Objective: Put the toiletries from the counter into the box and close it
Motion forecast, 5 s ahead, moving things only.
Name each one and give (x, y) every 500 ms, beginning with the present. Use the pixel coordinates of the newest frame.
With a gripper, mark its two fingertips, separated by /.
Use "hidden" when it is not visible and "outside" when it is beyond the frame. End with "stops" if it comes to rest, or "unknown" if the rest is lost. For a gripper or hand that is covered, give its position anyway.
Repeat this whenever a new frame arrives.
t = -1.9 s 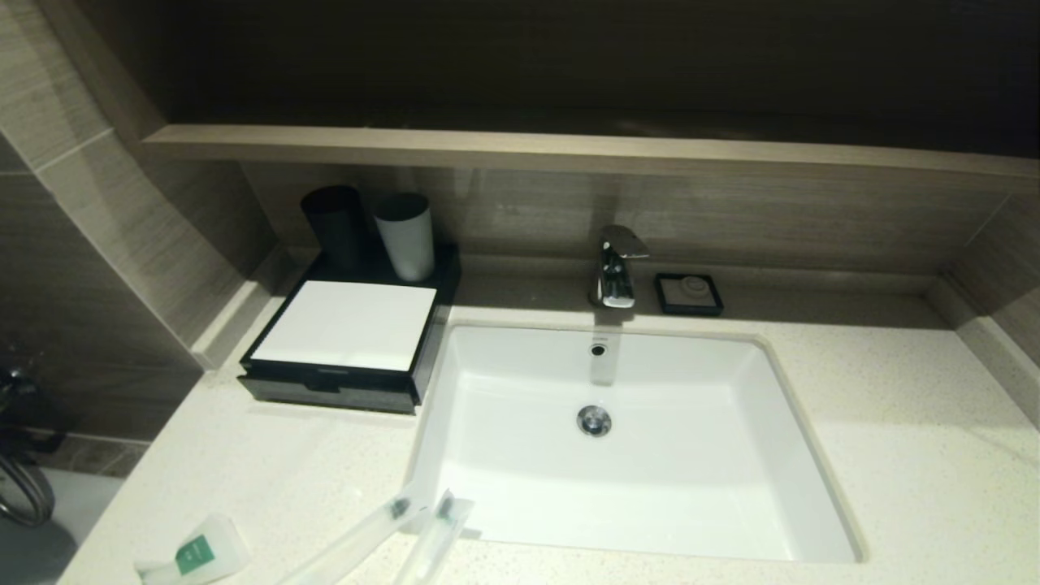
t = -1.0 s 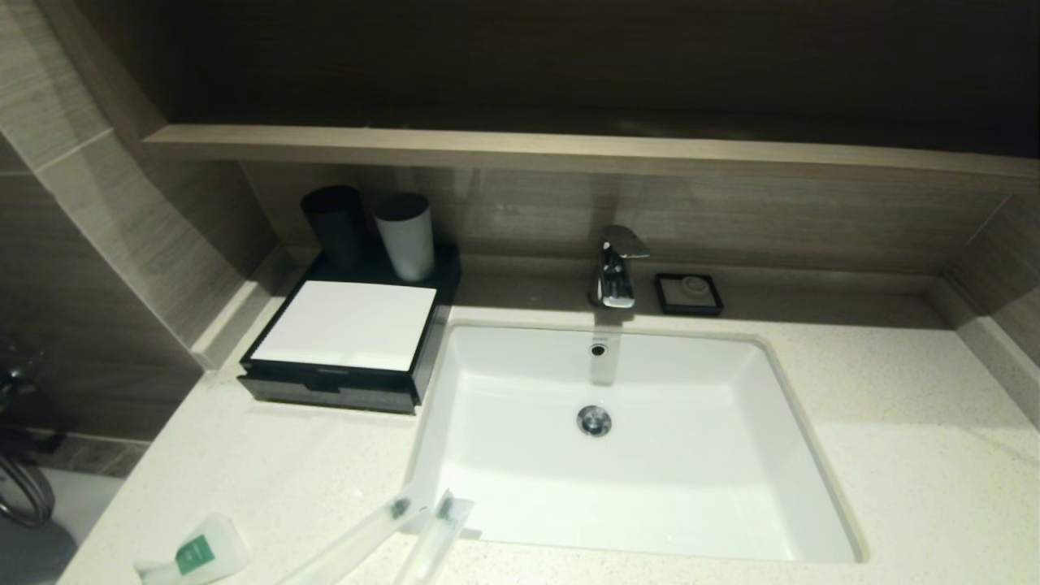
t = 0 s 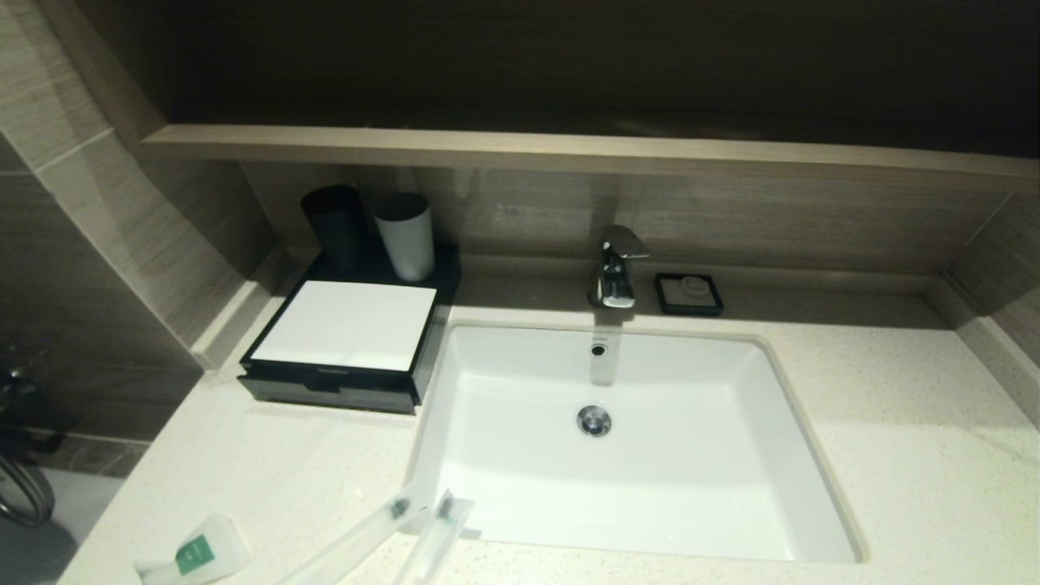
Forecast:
robot's left gripper: outside outside outside (32, 498)/(36, 498) (148, 444)/(151, 444) (221, 429)/(223, 429) (265, 427)/(267, 427) (273, 431)/(275, 431) (286, 433)/(288, 433) (305, 423)/(307, 423) (305, 424)/(307, 424)

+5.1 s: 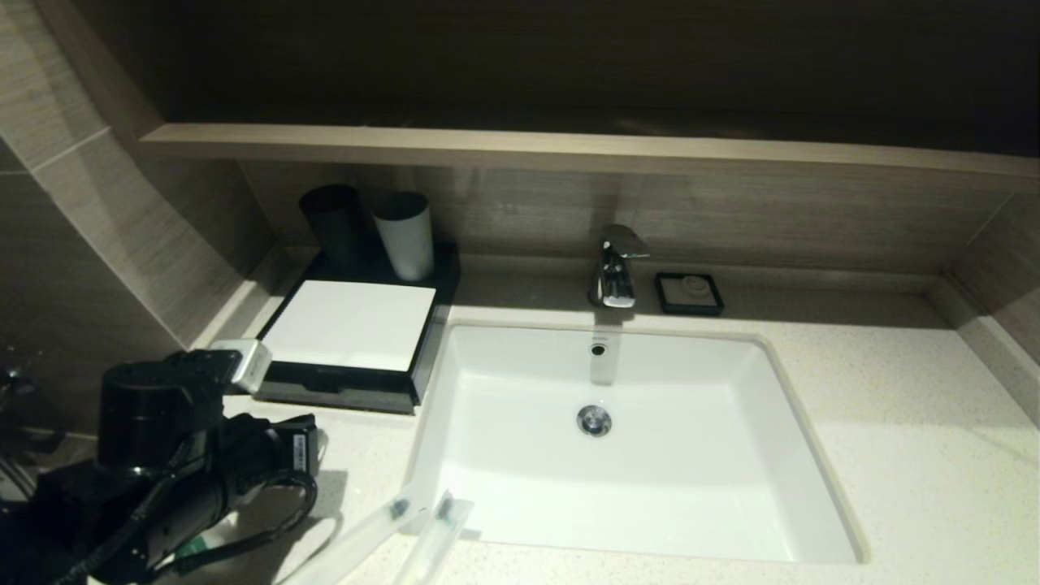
robot's left gripper: (305, 422)/(307, 422) (304, 406)/(307, 406) (301, 413)/(303, 413) (296, 418)/(298, 418) (301, 419)/(303, 419) (313, 413)/(315, 413) (316, 418)/(318, 418) (318, 417)/(320, 417) (316, 410)/(318, 410) (312, 401)/(314, 401) (314, 400)/(316, 400)

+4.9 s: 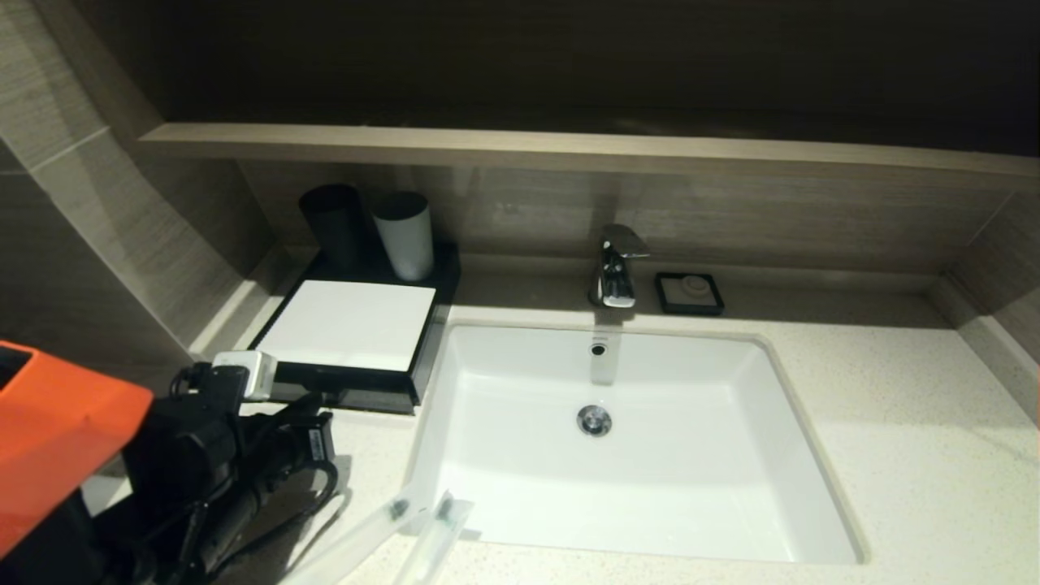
robot's left gripper: (313, 400)/(316, 400) (318, 399)/(321, 399) (316, 398)/(318, 398) (316, 392)/(319, 392) (319, 391)/(321, 391) (321, 387)/(323, 387) (323, 388)/(325, 388) stops

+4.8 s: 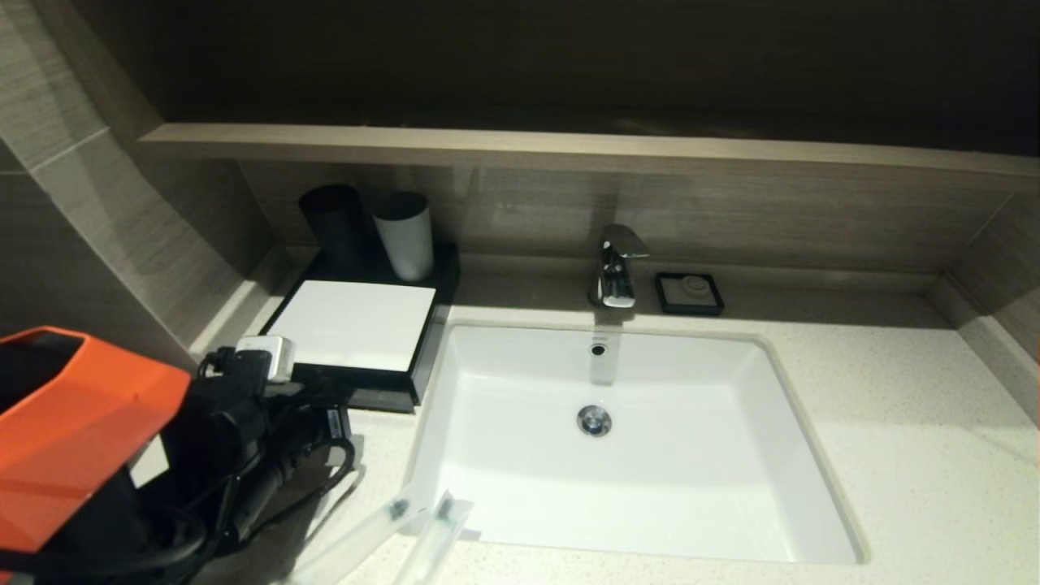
black box drawer: (341, 343) (341, 343) (341, 343) (341, 343) (339, 350) (336, 357) (333, 369) (328, 379) (325, 387) (321, 395) (319, 402)
robot's left gripper: (328, 385)/(330, 385) (331, 389)/(333, 389) (333, 390)/(335, 390) (334, 397)/(336, 397) (332, 401)/(334, 401) (326, 410)/(328, 410) (319, 421)/(321, 422) (311, 427)/(313, 427) (304, 428)/(306, 428) (298, 436)/(301, 437) (294, 443)/(296, 443)

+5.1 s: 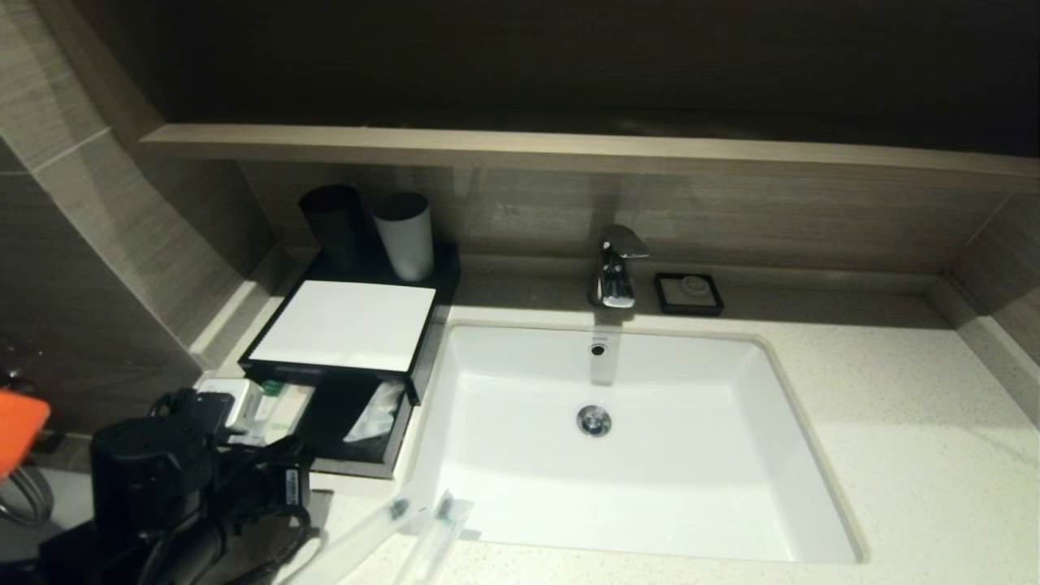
black box drawer: (319, 403) (315, 411) (312, 416) (308, 425) (305, 433) (302, 439) stops
robot's left gripper: (293, 446)/(295, 446) (286, 456)/(288, 456) (278, 463)/(280, 463) (272, 475)/(274, 475) (263, 484)/(266, 484) (253, 496)/(255, 496) (245, 495)/(248, 495) (225, 458)/(228, 458) (181, 498)/(184, 499) outside outside

